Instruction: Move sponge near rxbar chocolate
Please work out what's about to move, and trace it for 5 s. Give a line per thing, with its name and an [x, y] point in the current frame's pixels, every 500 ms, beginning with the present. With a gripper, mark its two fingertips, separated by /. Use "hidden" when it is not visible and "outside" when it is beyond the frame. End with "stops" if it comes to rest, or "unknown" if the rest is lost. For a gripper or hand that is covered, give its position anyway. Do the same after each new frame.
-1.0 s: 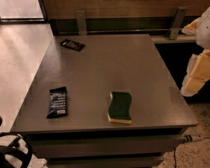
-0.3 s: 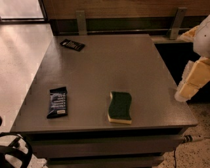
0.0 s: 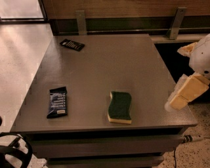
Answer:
green and yellow sponge: [120, 107] [120, 107] [120, 107] [120, 107] [120, 107] [120, 107] [119, 107] [118, 107] [117, 107] [117, 102] [117, 88]
robot gripper with padded yellow fingers: [168, 108]/[178, 51] [151, 117]/[169, 65] [137, 124]/[161, 77] [129, 130]/[155, 86] [122, 135]/[151, 92] [115, 134]/[145, 93] [111, 127]/[137, 94] [109, 120]/[130, 95] [108, 120]/[128, 95] [108, 115]/[127, 91] [109, 100]/[128, 76]

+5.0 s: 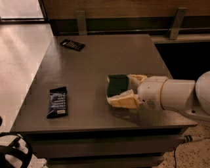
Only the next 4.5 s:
green and yellow sponge: [117, 88] [113, 68] [107, 54] [102, 46] [102, 45] [100, 40] [97, 38] [95, 39] stops
robot gripper with padded yellow fingers: [109, 100]/[128, 76] [104, 80]/[122, 58] [98, 64]/[115, 45] [94, 55]/[110, 38] [94, 54]/[109, 37] [93, 48]/[107, 33] [91, 46]/[104, 31] [89, 46]/[101, 32] stops

